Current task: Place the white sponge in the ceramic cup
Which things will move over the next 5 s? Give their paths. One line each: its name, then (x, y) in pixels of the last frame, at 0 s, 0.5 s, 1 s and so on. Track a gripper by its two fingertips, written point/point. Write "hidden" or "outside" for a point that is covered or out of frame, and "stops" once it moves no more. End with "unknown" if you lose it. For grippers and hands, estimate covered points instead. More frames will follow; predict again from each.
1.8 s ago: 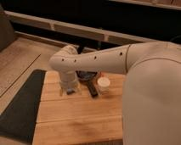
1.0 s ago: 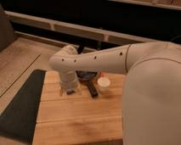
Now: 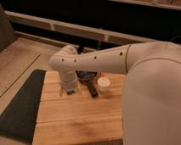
robot's right gripper: (63, 95)/(81, 93) (63, 95)/(80, 93) (68, 83)/(84, 80) (78, 75)/(95, 72) (84, 80)/(99, 78) (88, 79)/(102, 77) (79, 78)/(93, 75) (74, 83)/(87, 78) (74, 83)/(86, 79) (71, 83)/(84, 79) (68, 85)/(80, 81)

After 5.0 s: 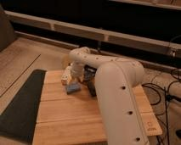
blue-grey sponge: (73, 89) (73, 88) (71, 88) (68, 89) (68, 85) (68, 80) (77, 77) (94, 76) (110, 76) (109, 76) (113, 76)
robot's right gripper: (68, 85)/(80, 81) (66, 89)/(78, 85) (71, 88)/(76, 87) (70, 86)/(75, 85) (70, 84)/(74, 83) (70, 76)/(74, 74) (75, 73)/(80, 71) (96, 73)/(101, 71) (111, 72)/(116, 70) (110, 72)/(116, 70) (113, 72)/(118, 70)

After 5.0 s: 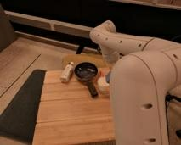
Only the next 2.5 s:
blue-grey sponge: (113, 76) (110, 77) (109, 79) (107, 80) hidden hidden
robot's right gripper: (113, 72)/(118, 70) (110, 73)/(115, 71) (108, 75)/(113, 73) (108, 77)/(113, 76) (108, 77)/(118, 75) (107, 77)/(120, 74)

